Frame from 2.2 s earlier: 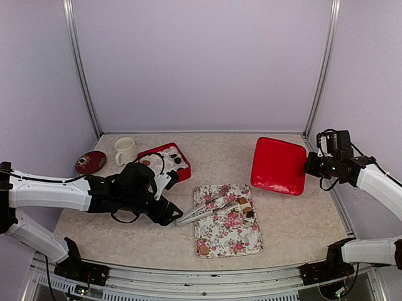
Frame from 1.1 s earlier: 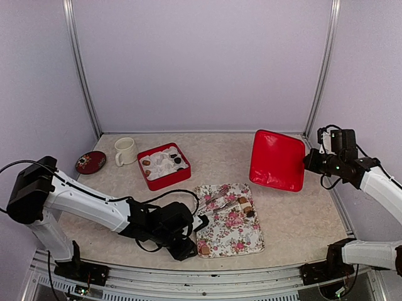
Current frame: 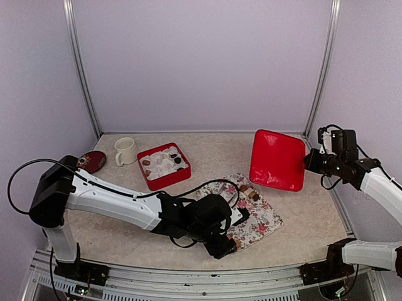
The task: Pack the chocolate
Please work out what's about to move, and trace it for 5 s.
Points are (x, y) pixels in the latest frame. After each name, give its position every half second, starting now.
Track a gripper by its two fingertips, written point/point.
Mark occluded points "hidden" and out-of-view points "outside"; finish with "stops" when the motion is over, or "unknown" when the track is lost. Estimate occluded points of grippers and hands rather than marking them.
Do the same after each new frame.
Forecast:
red tin lid: (278, 161) (277, 160) (276, 161) (277, 162) (277, 161) (277, 157) (275, 153) (272, 152) (272, 152) (273, 151) (266, 152)
red tin box with chocolates: (164, 166) (164, 166) (164, 166) (164, 166) (164, 166) (164, 166) (164, 166) (164, 166) (164, 166) (167, 174) (175, 186)
floral tray with chocolates: (239, 212) (241, 211) (242, 211) (248, 207) (258, 201) (262, 199) stops
metal tongs: (220, 205) (220, 205) (222, 205) (228, 202) (240, 198) (245, 196) stops
robot's left gripper: (224, 234)/(235, 250) (187, 211)/(204, 230) (191, 220)/(208, 239) (212, 214)/(228, 231) (232, 207)/(247, 223) (232, 187)/(248, 205) (172, 155)/(192, 160) (163, 133)/(181, 130) (159, 137)/(176, 132) (165, 147)/(182, 143) (185, 171)/(203, 170)
robot's right gripper: (305, 159)/(305, 159) (304, 159)/(304, 159) (304, 160)/(304, 160) (304, 160)/(304, 160) (305, 159)/(305, 159) (305, 156)/(306, 156) (302, 153)/(302, 153) (298, 152)/(299, 152) stops

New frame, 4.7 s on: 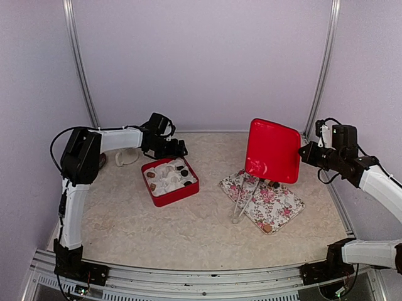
red tin lid: (273, 151) (260, 152) (247, 154) (238, 148) (231, 150) (226, 150) (211, 176) (196, 199) (190, 205) (193, 209) (194, 208)
red tin box with chocolates: (170, 181) (179, 192) (187, 203) (192, 208) (192, 208) (192, 208) (192, 208) (192, 208) hidden hidden hidden
robot's left gripper: (171, 157)/(188, 154) (196, 179)/(214, 180) (168, 138)/(189, 143) (187, 152)/(203, 161) (207, 150)/(218, 158) (214, 146)/(219, 148) (193, 144)/(196, 146) (193, 208)/(194, 211) (196, 220)/(197, 223) (201, 225)/(201, 227) (201, 228)/(201, 231)
robot's right gripper: (300, 150)/(300, 150) (299, 150)/(299, 150) (279, 144)/(279, 144) (264, 131)/(265, 131) (261, 130)/(261, 130) (256, 132)/(256, 132) (268, 135)/(281, 128) (271, 136)/(279, 138) (243, 172)/(246, 178) (223, 182)/(225, 185) (217, 188)/(218, 189)

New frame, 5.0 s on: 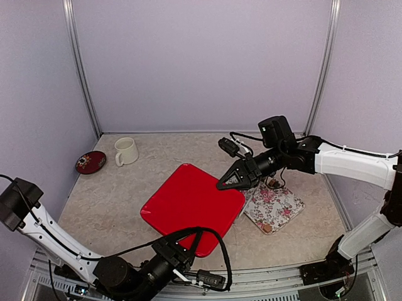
red tin lid: (193, 209) (212, 175) (221, 159) (209, 175) (195, 188) (189, 192) (187, 197) (189, 200) (192, 202) (195, 204) (195, 204)
robot's left gripper: (201, 228)/(201, 230) (195, 220)/(197, 234) (182, 193)/(195, 217) (137, 154)/(154, 157) (145, 195)/(157, 191) (149, 201)/(160, 197) (155, 206)/(164, 203) (161, 206)/(169, 204) (164, 204)/(172, 202) (166, 203)/(174, 202) (163, 201)/(175, 198)
robot's right gripper: (217, 188)/(218, 189) (230, 164)/(229, 166) (252, 145)/(252, 146) (233, 166)/(233, 167) (213, 184)/(214, 185) (205, 186)/(207, 187) (207, 190)/(208, 192) (209, 193)/(210, 195) (210, 188)/(218, 194) (220, 185)/(232, 189) (218, 193)/(227, 194)

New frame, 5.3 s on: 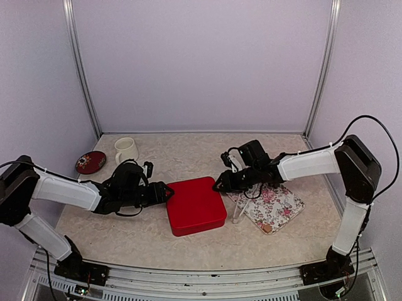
red tin lid: (195, 204) (195, 204) (195, 202) (195, 201) (186, 209) (184, 212) (182, 213) (182, 215) (182, 215) (185, 216) (186, 217)
red tin box with chocolates: (195, 207) (195, 206) (195, 204) (195, 203) (186, 212) (184, 214) (182, 216) (182, 218) (182, 218) (185, 219) (186, 220)
robot's left gripper: (160, 195)/(173, 191) (162, 188)/(174, 184) (169, 186)/(176, 184) (166, 191)/(172, 190) (151, 202)/(164, 198) (153, 215)/(162, 212) (151, 218)/(158, 215) (151, 219)/(158, 216) (151, 220)/(160, 216) (159, 221)/(165, 218) (159, 222)/(167, 218)
robot's right gripper: (214, 188)/(220, 189) (208, 183)/(213, 183) (205, 180)/(210, 180) (198, 176)/(202, 177) (177, 186)/(181, 185) (171, 192)/(177, 188) (170, 196)/(180, 189) (212, 209)/(217, 206) (213, 239)/(215, 236) (214, 242)/(215, 241) (217, 243)/(218, 242)

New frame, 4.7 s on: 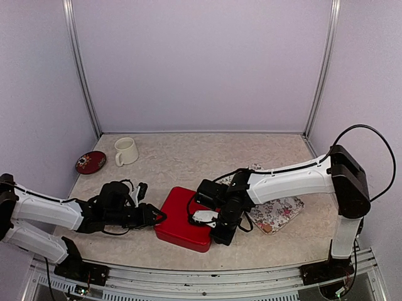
red tin lid: (188, 217) (183, 217) (179, 218) (179, 218) (179, 218) (182, 217) (187, 214) (191, 210) (189, 207) (193, 203) (199, 199)
red tin box with chocolates: (188, 219) (183, 220) (179, 221) (179, 221) (179, 221) (182, 220) (187, 218) stops
robot's left gripper: (160, 220)/(167, 217) (155, 228)/(166, 225) (150, 233)/(160, 230) (152, 230)/(160, 227) (150, 226)/(161, 223) (151, 222)/(163, 218) (160, 215)/(170, 211) (163, 216)/(171, 212) (168, 209)/(174, 206) (178, 199)/(179, 198) (181, 197)/(182, 198)
robot's right gripper: (216, 243)/(217, 242) (216, 242)/(216, 241) (212, 239)/(212, 238) (215, 243)/(216, 241) (210, 233)/(216, 222) (205, 227)/(214, 221) (206, 223)/(216, 221) (209, 210)/(216, 209) (209, 206)/(214, 205) (216, 191)/(222, 189) (247, 165)/(252, 148)

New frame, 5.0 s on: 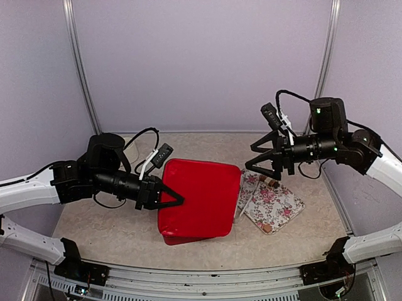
red tin lid: (200, 198) (205, 239) (206, 247) (205, 242) (202, 208) (185, 200) (182, 203) (185, 204) (188, 206) (190, 209) (192, 210)
robot's left gripper: (182, 200)/(183, 201) (190, 246)/(190, 249) (190, 246)/(190, 249) (187, 234)/(188, 239) (131, 160)/(140, 167) (128, 190)/(142, 184) (135, 210)/(148, 203) (150, 216)/(160, 211) (160, 214)/(166, 212) (162, 215)/(168, 213) (164, 213)/(170, 210)
robot's right gripper: (246, 167)/(251, 149) (229, 217)/(225, 196) (225, 234)/(221, 220) (219, 232)/(218, 229) (220, 197)/(220, 196) (199, 183)/(200, 184) (196, 194)/(196, 195) (200, 192)/(201, 194) (204, 190)/(206, 194) (209, 179)/(219, 185) (213, 195)/(224, 198)

